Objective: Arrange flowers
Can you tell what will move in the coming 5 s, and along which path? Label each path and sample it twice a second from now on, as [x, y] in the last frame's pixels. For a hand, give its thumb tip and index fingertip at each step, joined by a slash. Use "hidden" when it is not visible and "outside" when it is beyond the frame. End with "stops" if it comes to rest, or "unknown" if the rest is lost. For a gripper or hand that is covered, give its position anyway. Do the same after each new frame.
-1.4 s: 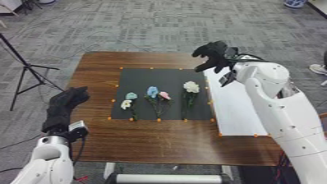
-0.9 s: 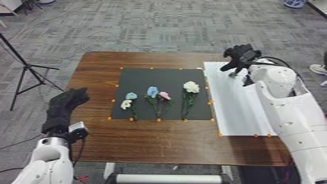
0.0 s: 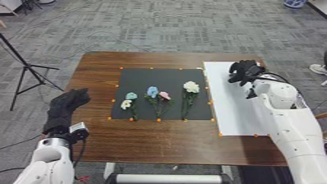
left robot hand: [89, 99]/[87, 89] [90, 99]/[88, 89] [88, 98]/[87, 89] [87, 97]/[86, 89] [88, 97]/[86, 89] [89, 97]/[87, 89] [89, 97]/[87, 89] [89, 97]/[87, 88] [86, 95]/[84, 86] [80, 85]/[79, 77] [79, 76]/[79, 69]
right robot hand: [229, 81]/[230, 72] [235, 80]/[236, 74] [226, 78]/[228, 71] [211, 87]/[212, 80] [204, 95]/[206, 89] [200, 103]/[202, 96] [196, 105]/[200, 95] [191, 105]/[198, 93] [199, 94]/[203, 83] [222, 67]/[224, 59] [239, 48]/[244, 39]

